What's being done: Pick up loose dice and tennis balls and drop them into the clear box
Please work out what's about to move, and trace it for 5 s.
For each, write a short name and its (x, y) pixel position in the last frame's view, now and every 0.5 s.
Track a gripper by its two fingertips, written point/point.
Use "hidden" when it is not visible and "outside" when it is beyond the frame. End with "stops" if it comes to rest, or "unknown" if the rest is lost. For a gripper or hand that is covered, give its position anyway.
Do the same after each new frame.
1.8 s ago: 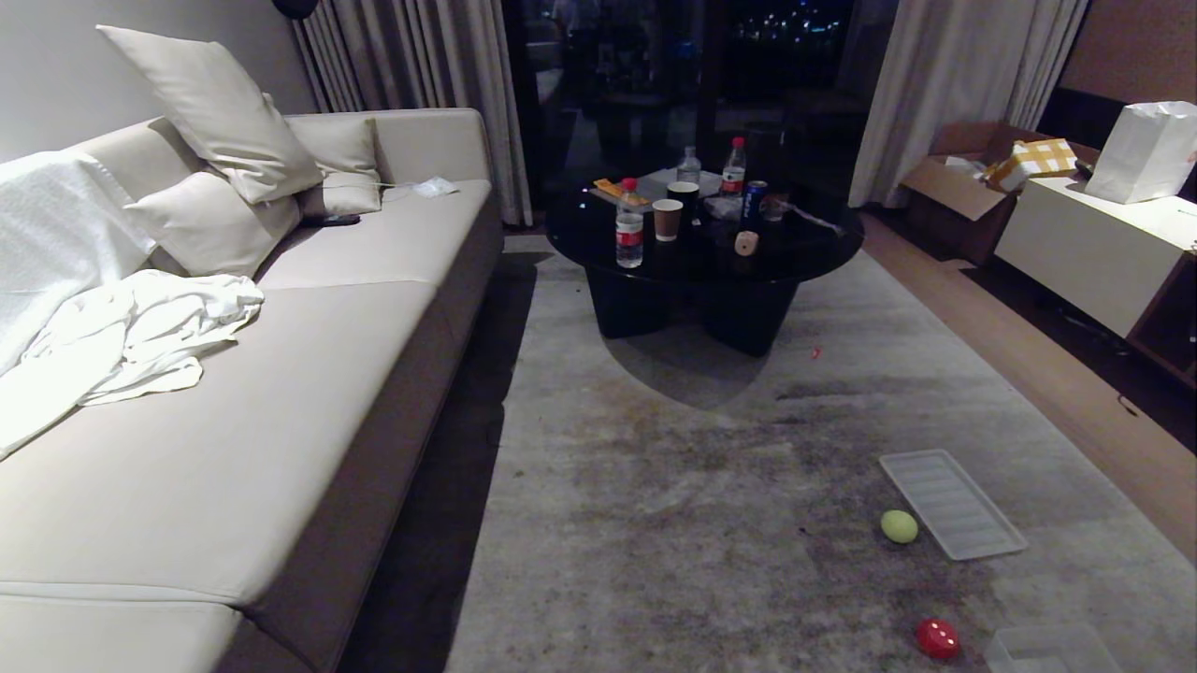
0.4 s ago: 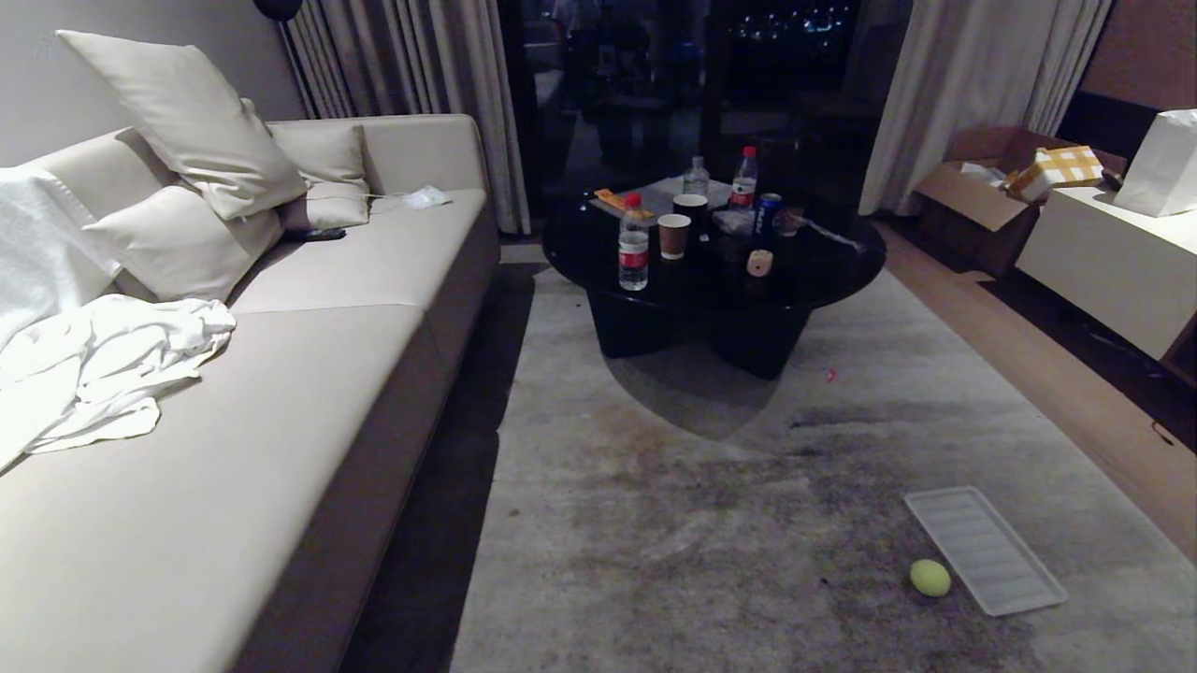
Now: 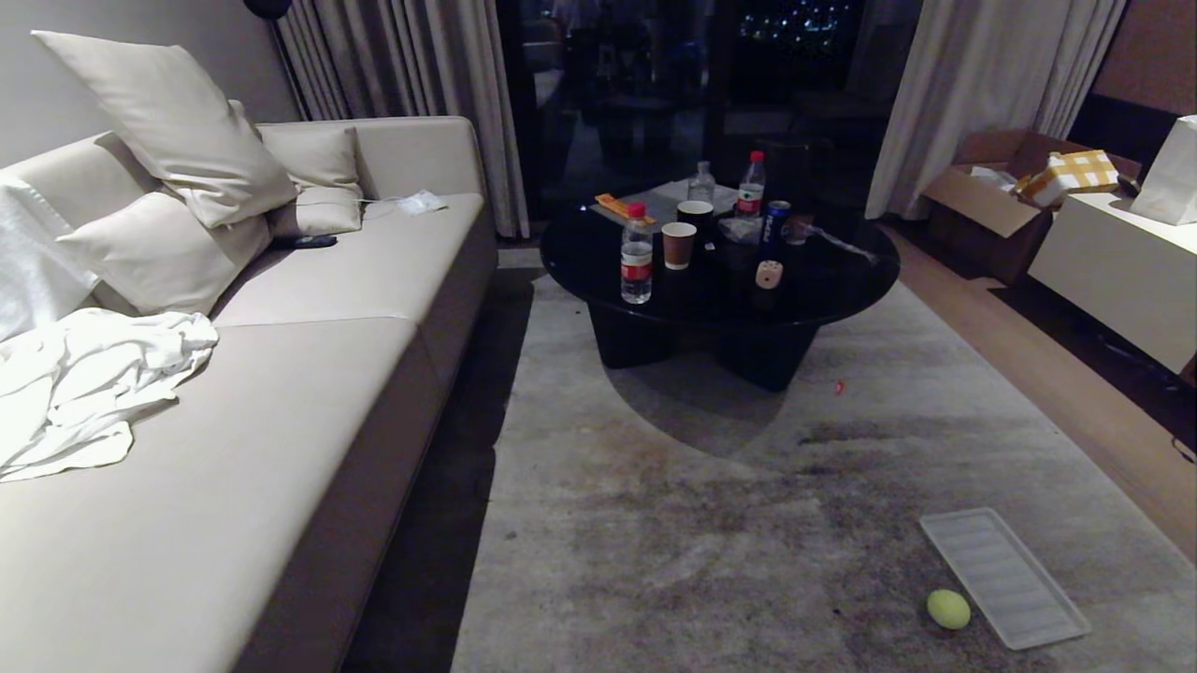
red die: hidden hidden (890, 666) (827, 628) (773, 593) (774, 567) (776, 540) (782, 515) (787, 491) (794, 469) (803, 449)
yellow tennis ball: (948, 609) (941, 606) (830, 546) (765, 521) (709, 495) (711, 467) (714, 439) (719, 411) (724, 383) (730, 355) (739, 326)

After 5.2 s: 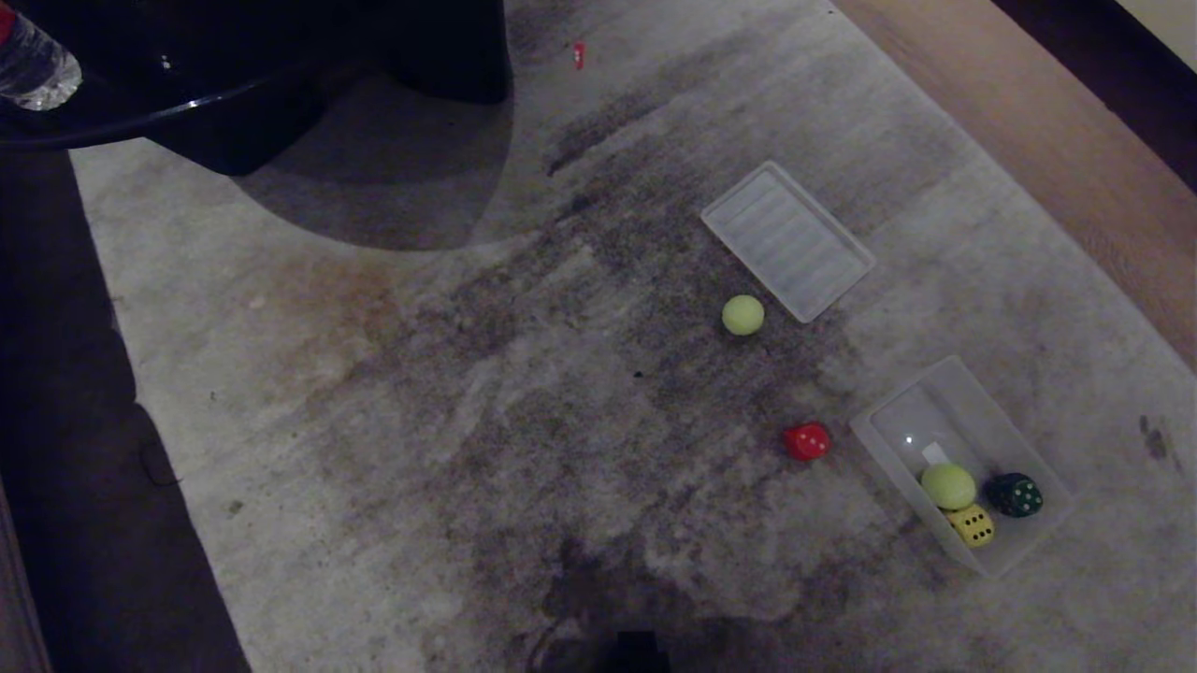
red die: (806, 441) (818, 422) (825, 413) stops
yellow tennis ball: (742, 314) (754, 285) (759, 273) stops
robot's right gripper: outside outside outside outside (1099, 543)/(1101, 543) (951, 473)/(953, 473) (865, 427)/(895, 433) (822, 428)/(877, 433) (801, 444)/(862, 439) (798, 438)/(861, 426) (791, 432)/(854, 418)

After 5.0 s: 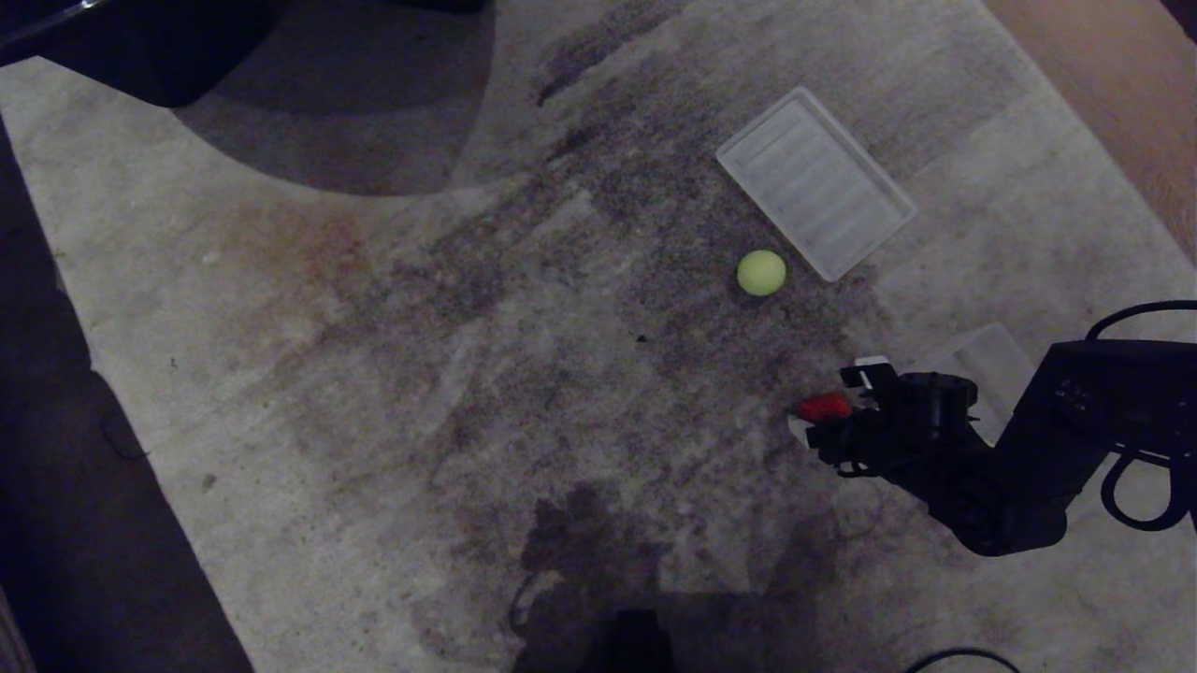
red die: (825, 413) (831, 415) (848, 419) (954, 463) (1142, 617) hidden hidden hidden hidden hidden hidden
yellow tennis ball: (759, 273) (759, 273) (759, 273) (759, 273) (759, 273) (759, 273) (759, 273) (759, 275) (762, 301) (767, 352) (728, 372)
robot's right gripper: (791, 432)/(854, 418) (797, 427)/(843, 416) (822, 433)/(856, 425) (918, 459)/(963, 453) (1123, 617)/(1186, 614) outside outside stops

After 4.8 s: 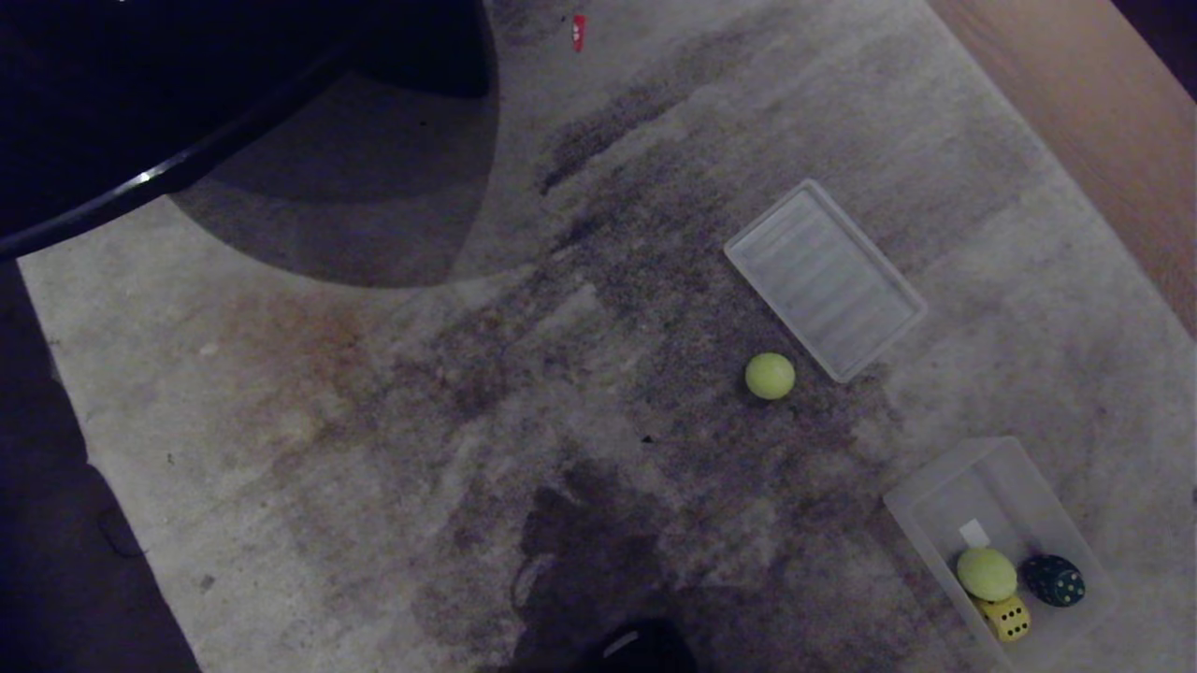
red die: hidden hidden hidden hidden hidden hidden (1160, 575) (1027, 432) (913, 397) (850, 414) (844, 410)
yellow tennis ball: (769, 376) (667, 365) (605, 353) (604, 336) (602, 318) stops
robot's right gripper: outside outside outside outside outside outside (1169, 571)/outside (986, 423)/(1031, 441) (897, 400)/(940, 416) (903, 413)/(970, 436) (1025, 487)/(1089, 505)

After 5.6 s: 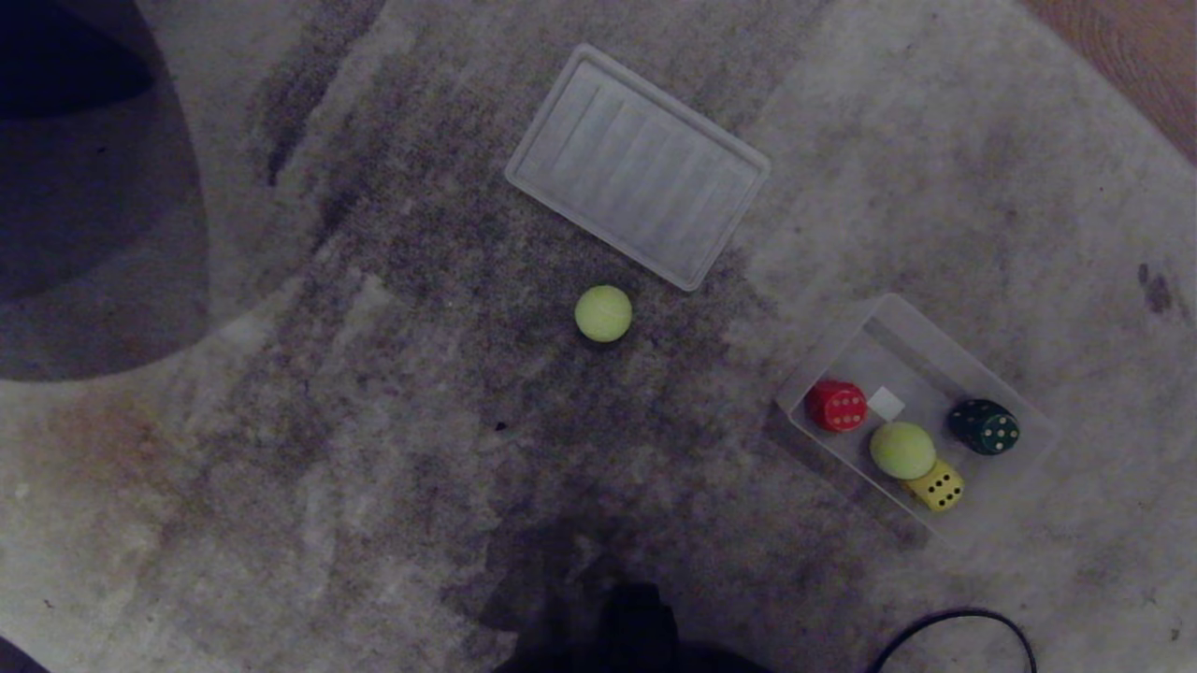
red die: (838, 406) (838, 406) (838, 406) (838, 406) (860, 404) (913, 402) (934, 405) (981, 437) (1066, 523) (1083, 543) (1092, 539)
yellow tennis ball: (602, 314) (602, 314) (602, 314) (602, 314) (625, 312) (681, 310) (702, 309) (763, 320) (894, 364) (923, 375) (934, 368)

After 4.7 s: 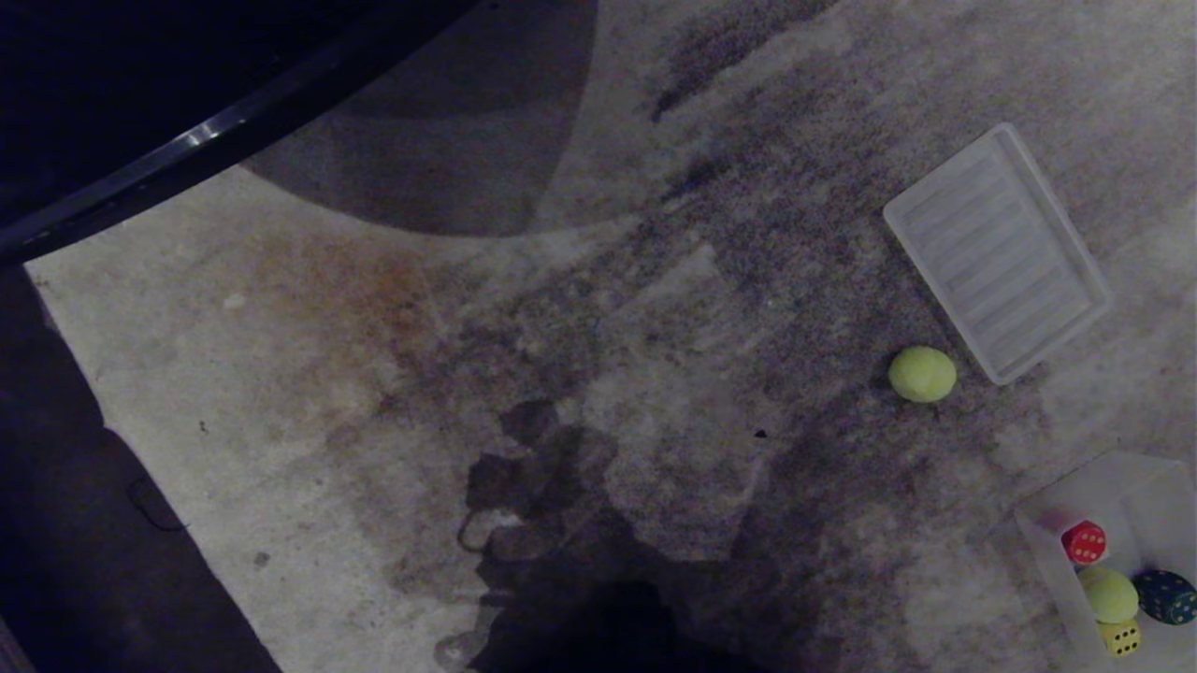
yellow tennis ball: (922, 374) (940, 366) (950, 361) (950, 361) (950, 361) (950, 361) (950, 361) (950, 361) (951, 361) (978, 374) (1029, 408)
robot's right gripper: outside outside outside outside (1059, 480)/(1061, 481) (966, 427)/(1023, 442) (935, 385)/(1008, 406) (911, 372)/(988, 396) (909, 369)/(964, 388) (933, 380)/(976, 393) (1025, 468)/(1081, 477)

